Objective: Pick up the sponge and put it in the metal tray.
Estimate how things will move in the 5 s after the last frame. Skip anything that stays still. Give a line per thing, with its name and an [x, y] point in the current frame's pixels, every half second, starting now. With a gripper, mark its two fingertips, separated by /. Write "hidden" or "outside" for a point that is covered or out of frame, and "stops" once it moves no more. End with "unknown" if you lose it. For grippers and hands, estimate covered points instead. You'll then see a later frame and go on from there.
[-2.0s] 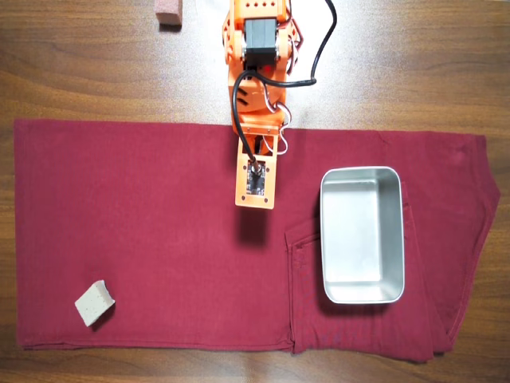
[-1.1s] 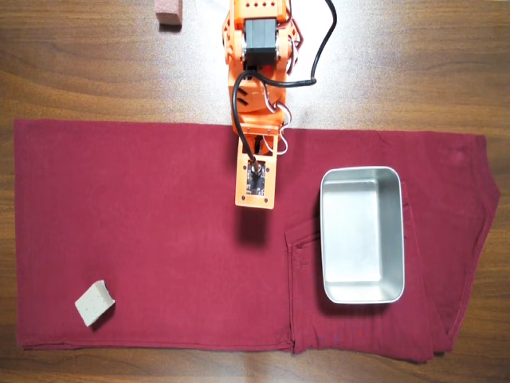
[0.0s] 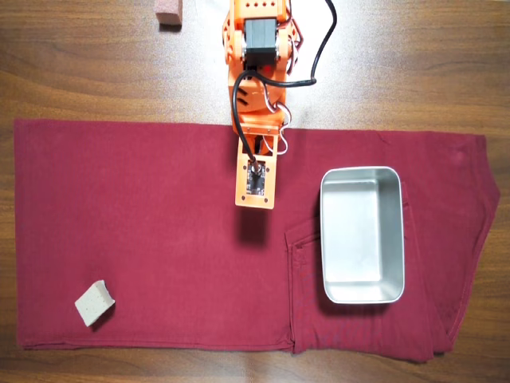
beige sponge: [95, 303] [95, 303] [95, 303] [95, 303] [95, 303] [95, 303] [95, 303] hidden hidden hidden [372, 250]
orange robot gripper: [253, 174]/[260, 175] [253, 174]/[260, 175] [253, 174]/[260, 175] [253, 174]/[260, 175] [253, 174]/[260, 175] [169, 232]/[208, 251] [83, 296]/[117, 330] [70, 314]/[99, 346] [75, 322]/[99, 346] [134, 343]/[162, 353] [359, 253]/[389, 245]

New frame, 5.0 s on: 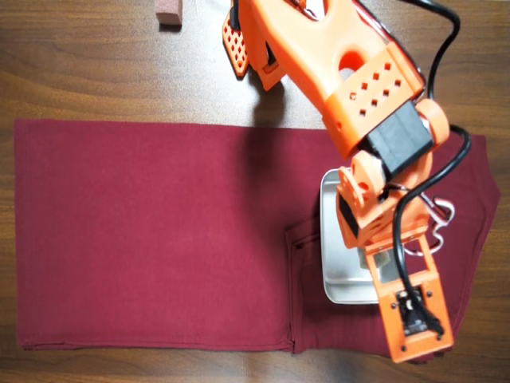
beige sponge: [372, 250] hidden [347, 250] stops
orange robot gripper: [359, 253]/[389, 245] [354, 235]/[382, 227] [353, 240]/[437, 224] [357, 241]/[370, 239] [257, 257]/[265, 256] [258, 230]/[265, 230] [253, 175]/[261, 176] stops

